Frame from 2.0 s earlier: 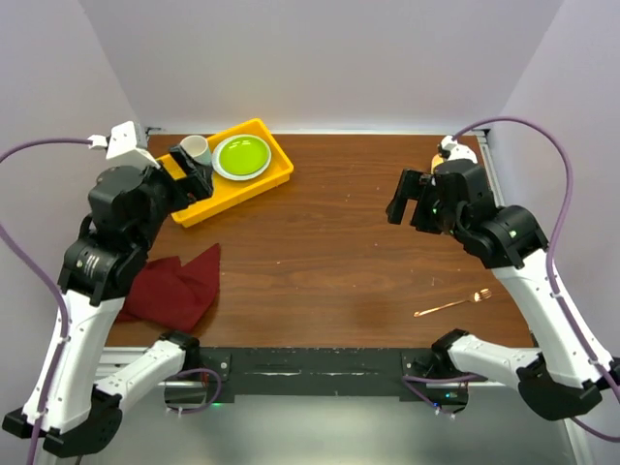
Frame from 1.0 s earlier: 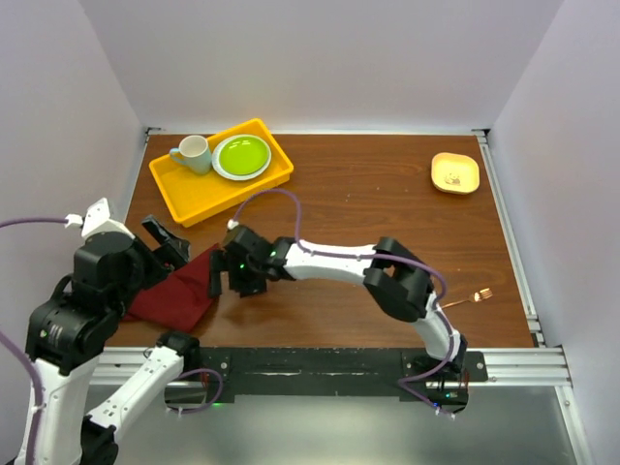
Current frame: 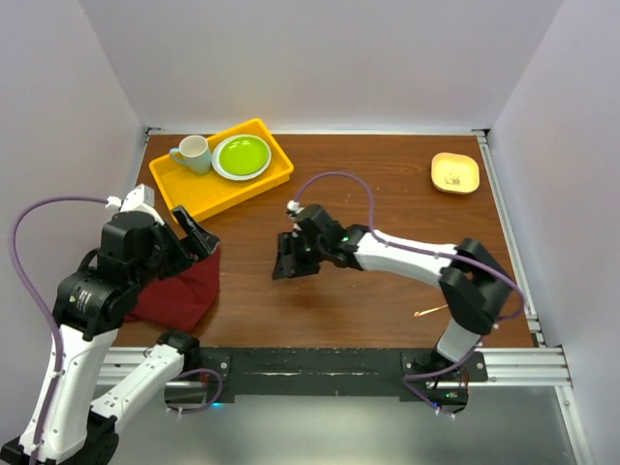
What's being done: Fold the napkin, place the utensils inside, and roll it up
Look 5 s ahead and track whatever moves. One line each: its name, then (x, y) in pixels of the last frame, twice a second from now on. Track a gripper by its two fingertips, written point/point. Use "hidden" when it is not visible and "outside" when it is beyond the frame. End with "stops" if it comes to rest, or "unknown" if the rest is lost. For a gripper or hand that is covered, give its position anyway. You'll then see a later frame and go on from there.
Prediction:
dark red napkin: (158, 289) (158, 289) (207, 280) (268, 275) (278, 275) (278, 275) (278, 275) (278, 275) (279, 271) (297, 244) (329, 213)
robot's left gripper: (188, 254)/(217, 239) (183, 255)/(211, 240) (182, 255)/(211, 242) (214, 260)/(242, 251) (217, 253)/(244, 252) (263, 228)/(281, 231) (279, 233)/(293, 238) (276, 243)/(290, 247) (280, 245)/(280, 245) (281, 160)/(281, 160) (229, 140)/(229, 140)
robot's right gripper: (274, 278)/(288, 276) (202, 298)/(221, 301) (245, 294)/(245, 294) (346, 274)/(372, 274) (360, 236)/(384, 238) (365, 247)/(365, 247) (367, 250)/(367, 250) (355, 238)/(375, 240) (357, 236)/(358, 236) (369, 166)/(369, 166) (439, 181)/(439, 181)

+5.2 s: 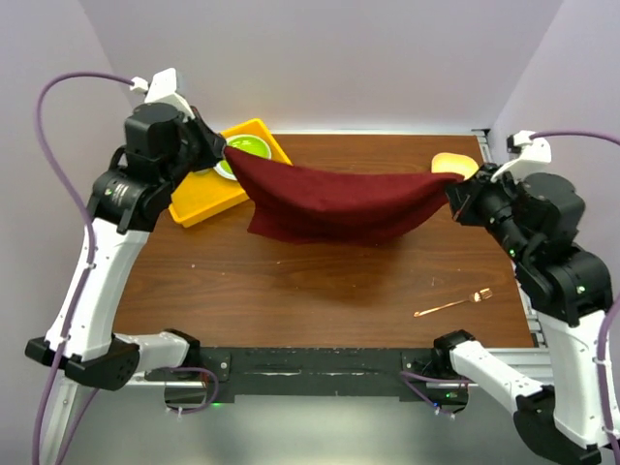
dark red napkin: (339, 202) (337, 210) (324, 239) (320, 274) (325, 270) (329, 267) (329, 267) (331, 269) (333, 270) (341, 257) (344, 252)
robot's left gripper: (222, 138)/(222, 138) (154, 106)/(154, 106) (202, 92)/(202, 92) (269, 175)/(269, 175) (258, 161)/(280, 160) (255, 248)/(270, 249) (242, 276)/(259, 276) (249, 258)/(266, 256) (282, 229)/(289, 228) (307, 200)/(314, 199) (289, 196)/(303, 195)
robot's right gripper: (448, 184)/(448, 184) (525, 162)/(525, 162) (474, 163)/(474, 163) (415, 198)/(415, 198) (404, 180)/(436, 185) (368, 237)/(390, 239) (379, 271)/(398, 275) (387, 283)/(407, 291) (368, 226)/(386, 229) (383, 223)/(399, 228) (361, 228)/(389, 229)

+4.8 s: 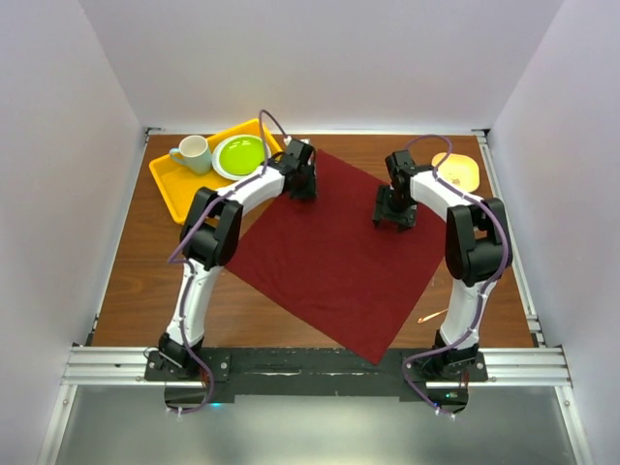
dark red napkin: (344, 252) (344, 252) (344, 252) (344, 252) (343, 252) (339, 253) (356, 250) (377, 244) stops
robot's left gripper: (304, 197)/(315, 195) (231, 177)/(254, 170) (141, 225)/(164, 206) (148, 237)/(171, 220) (139, 240)/(164, 223) (138, 241)/(162, 225) (172, 230)/(197, 217) (212, 221)/(234, 210) (222, 214)/(244, 204) (228, 214)/(250, 203) (229, 213)/(251, 203)
robot's right gripper: (377, 227)/(396, 230) (306, 256)/(332, 246) (222, 266)/(243, 254) (214, 264)/(230, 251) (216, 267)/(224, 259) (219, 262)/(219, 262) (326, 206)/(326, 206) (418, 206)/(418, 206) (433, 209)/(433, 209) (435, 207)/(435, 207) (438, 204)/(438, 204)

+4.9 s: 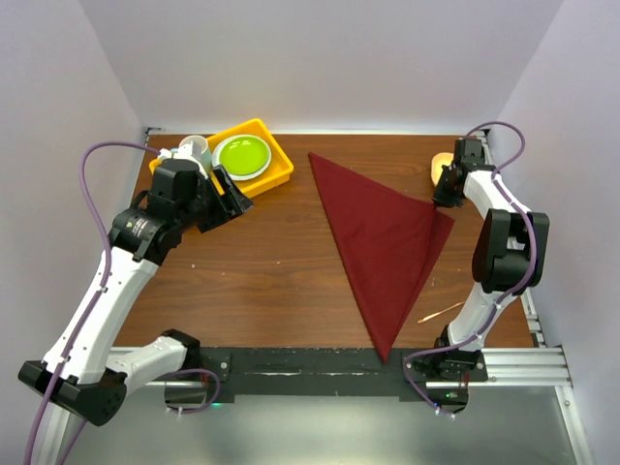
robot's left gripper: (229, 214)/(251, 203) (230, 213)/(252, 202) (230, 212)/(252, 202) (233, 211)/(255, 201) (234, 213)/(256, 203) (244, 207)/(265, 198) (308, 192)/(310, 191) (337, 176)/(337, 176) (329, 179)/(329, 179) (319, 171)/(319, 171) (315, 166)/(321, 165)
robot's right gripper: (437, 204)/(437, 204) (442, 206)/(442, 206) (444, 211)/(444, 211) (446, 213)/(446, 213) (447, 217)/(448, 218) (446, 205)/(469, 213) (375, 229)/(382, 230) (359, 245)/(365, 246) (358, 245)/(363, 245) (360, 244)/(366, 244) (362, 263)/(373, 263)

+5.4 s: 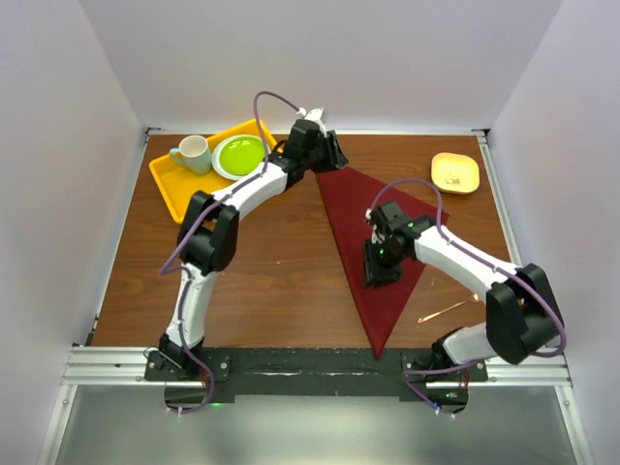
copper fork: (456, 305) (456, 305) (456, 305) (456, 305) (456, 305) (453, 303) (441, 268) (415, 212) (370, 218) (345, 231) (344, 234)
robot's left gripper: (336, 163)/(347, 161) (318, 200)/(330, 198) (296, 218)/(310, 216) (287, 223)/(302, 220) (285, 219)/(301, 215) (275, 213)/(290, 209) (275, 218)/(290, 214) (273, 223)/(288, 219) (271, 227)/(287, 222) (273, 222)/(288, 216) (274, 221)/(290, 214)
robot's right gripper: (364, 287)/(373, 286) (377, 337)/(382, 337) (369, 327)/(375, 327) (368, 290)/(388, 295) (442, 267)/(470, 289) (439, 298)/(454, 313) (445, 299)/(445, 299) (415, 213)/(415, 213) (352, 227)/(352, 227) (348, 235)/(348, 235) (346, 239)/(346, 239)

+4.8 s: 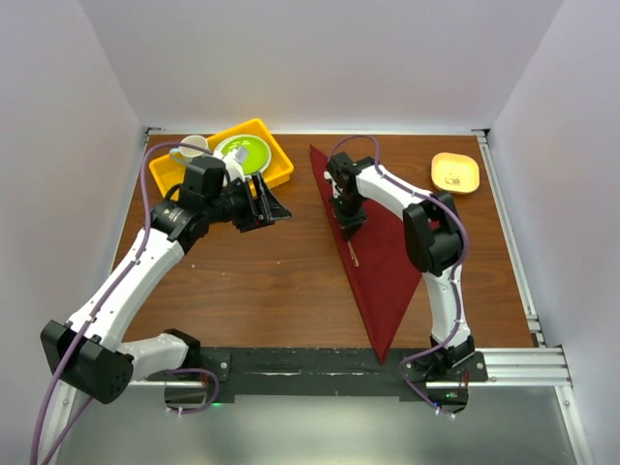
robot's left gripper: (274, 221)/(290, 214) (274, 221)/(289, 214) (272, 222)/(292, 214) (281, 198)/(299, 194) (305, 166)/(321, 167) (311, 162)/(321, 162) (310, 160)/(320, 160) (310, 154)/(319, 153) (308, 151)/(314, 150) (316, 147)/(316, 147) (321, 154)/(321, 154)
robot's right gripper: (347, 237)/(347, 237) (345, 240)/(346, 240) (338, 219)/(354, 217) (377, 267)/(397, 264) (366, 270)/(384, 267) (366, 279)/(384, 277) (364, 278)/(381, 276) (363, 277)/(380, 276) (364, 279)/(381, 278) (367, 282)/(385, 282) (368, 262)/(386, 263)

